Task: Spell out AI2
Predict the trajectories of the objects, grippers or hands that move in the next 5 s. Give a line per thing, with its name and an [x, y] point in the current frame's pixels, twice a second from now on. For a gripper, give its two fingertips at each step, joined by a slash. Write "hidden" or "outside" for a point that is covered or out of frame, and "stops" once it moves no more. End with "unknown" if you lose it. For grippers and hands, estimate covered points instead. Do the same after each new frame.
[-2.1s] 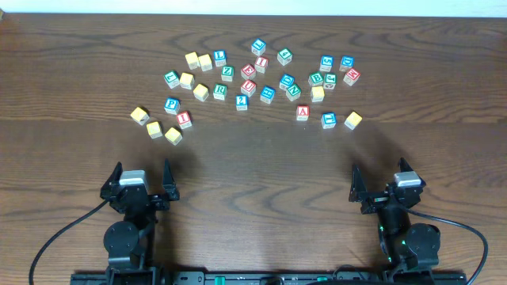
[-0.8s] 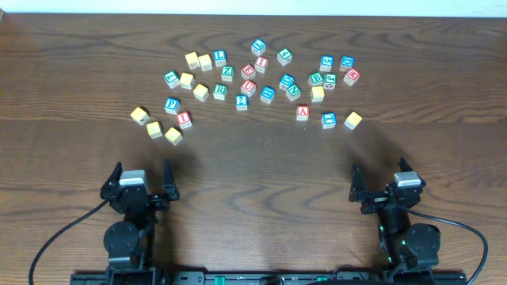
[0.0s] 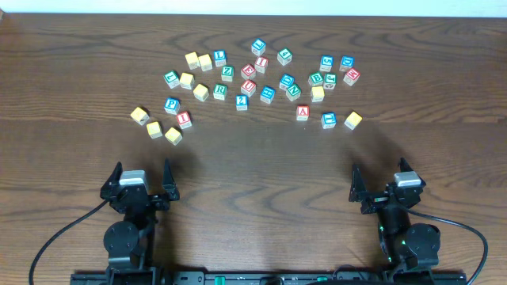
robot's left gripper: [122, 163]/[165, 160] [122, 163]/[165, 160] [126, 163]/[168, 160] [119, 127]/[166, 128] [132, 90]/[175, 93] [132, 81]/[175, 84] [134, 93]/[177, 96] [136, 94]/[178, 96] [121, 82]/[164, 77] [120, 87]/[162, 81] [118, 86]/[161, 80]
robot's right gripper: [355, 164]/[397, 159] [355, 164]/[397, 159] [355, 164]/[397, 159] [355, 164]/[398, 159] [354, 162]/[398, 155] [354, 157]/[398, 148] [349, 116]/[392, 108] [339, 73]/[381, 67] [321, 61]/[359, 57] [310, 66]/[334, 63] [296, 96]/[318, 96]

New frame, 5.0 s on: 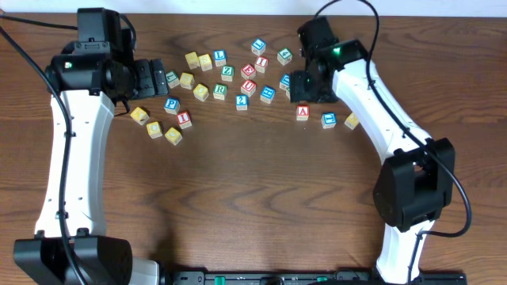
red letter A block: [303, 113] [303, 113] [303, 113] [304, 113] [280, 116] [246, 120] hidden hidden hidden hidden hidden
robot's right gripper: [295, 96]/[318, 96] [298, 103]/[314, 103] [297, 110]/[311, 110] [300, 112]/[307, 112] [286, 106]/[293, 106] [235, 124]/[242, 123] [230, 130]/[237, 130] [231, 128]/[238, 128] [227, 131]/[240, 131] [223, 128]/[240, 128] [223, 129]/[241, 129]

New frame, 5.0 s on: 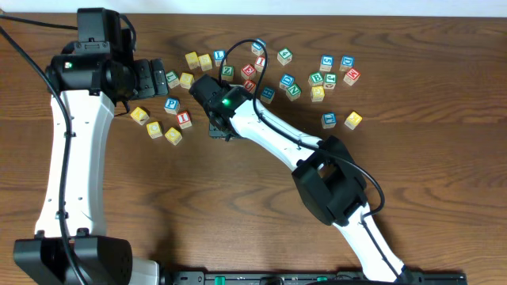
robot's left gripper: [117, 86]/[161, 81] [118, 86]/[161, 81] [117, 86]/[161, 81] [117, 86]/[161, 81] [117, 86]/[161, 80] [126, 88]/[167, 78] [130, 86]/[164, 77] [165, 98]/[186, 92] [173, 115]/[192, 110] [173, 114]/[191, 109] [178, 118]/[187, 115]
robot's right gripper: [223, 129]/[241, 129] [223, 132]/[240, 132] [227, 133]/[236, 133] [224, 134]/[236, 134] [227, 134]/[242, 134] [238, 103]/[259, 101] [259, 91]/[280, 89] [293, 85]/[314, 86] [299, 86]/[323, 87] stops

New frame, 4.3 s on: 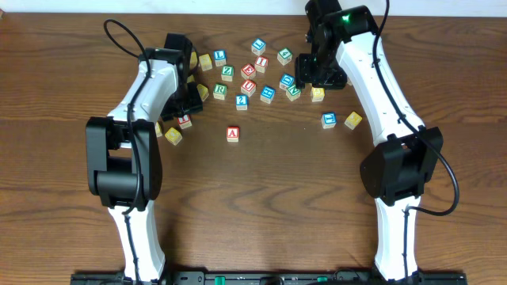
red letter I block: [185, 120] [184, 119] [183, 118] [215, 107] [256, 121] [251, 133] [248, 133] stops
robot's left gripper: [174, 116]/[192, 111] [176, 118]/[189, 115] [178, 119]/[186, 117] [212, 102]/[222, 101] [250, 115]/[260, 116] [248, 128]/[256, 129] [245, 126]/[253, 127] [244, 127]/[253, 128] [241, 127]/[254, 128] [241, 127]/[254, 128] [226, 104]/[240, 103]
robot's right gripper: [299, 86]/[323, 87] [298, 86]/[323, 87] [298, 86]/[324, 87] [322, 78]/[348, 82] [338, 79]/[364, 84] stops

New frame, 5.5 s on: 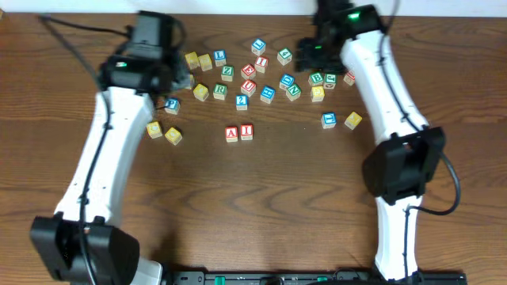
blue number 2 block: [242, 102] [242, 102] [242, 102] hidden hidden [265, 122] [263, 127] [261, 134] stops
robot's left gripper: [155, 78]/[170, 73] [114, 91]/[129, 83] [114, 96]/[129, 88] [114, 96]/[129, 88] [114, 96]/[129, 88] [115, 100]/[129, 92] [115, 101]/[130, 93] [115, 101]/[129, 93] [131, 99]/[146, 93] [151, 112]/[158, 109] [164, 123]/[166, 122]
robot's right gripper: [290, 66]/[316, 67] [234, 86]/[257, 83] [232, 97]/[252, 96] [236, 103]/[251, 102] [243, 102]/[250, 101] [257, 117]/[265, 116] [258, 135]/[265, 134] [256, 135]/[267, 133] [259, 127]/[270, 125] [272, 121]/[277, 120] [280, 132]/[280, 132]

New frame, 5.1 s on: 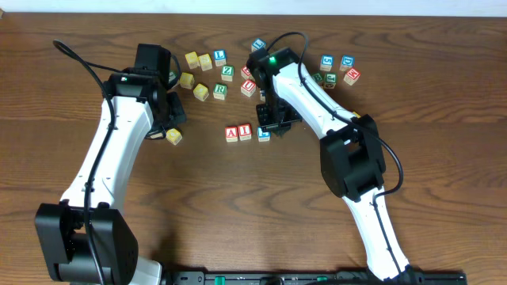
blue number 2 block: [264, 134] [260, 134] [253, 135] [253, 135] hidden hidden hidden hidden [253, 131] stops
robot's left gripper: [164, 121]/[166, 121] [165, 119]/[166, 118] [165, 119]/[166, 118] [161, 117]/[162, 116] [145, 112]/[146, 111] [145, 111]/[146, 111] [145, 111]/[146, 111] [145, 111]/[146, 111] [172, 121]/[173, 120] [204, 129]/[205, 129] [207, 132]/[208, 132]
robot's right gripper: [279, 134]/[279, 134] [269, 137]/[269, 137] [262, 137]/[262, 137] [263, 130]/[263, 130] [258, 149]/[258, 149] [256, 145]/[256, 145] [256, 144]/[256, 144] [255, 145]/[255, 145] [271, 113]/[272, 113] [270, 118]/[271, 118] [264, 124]/[265, 124]

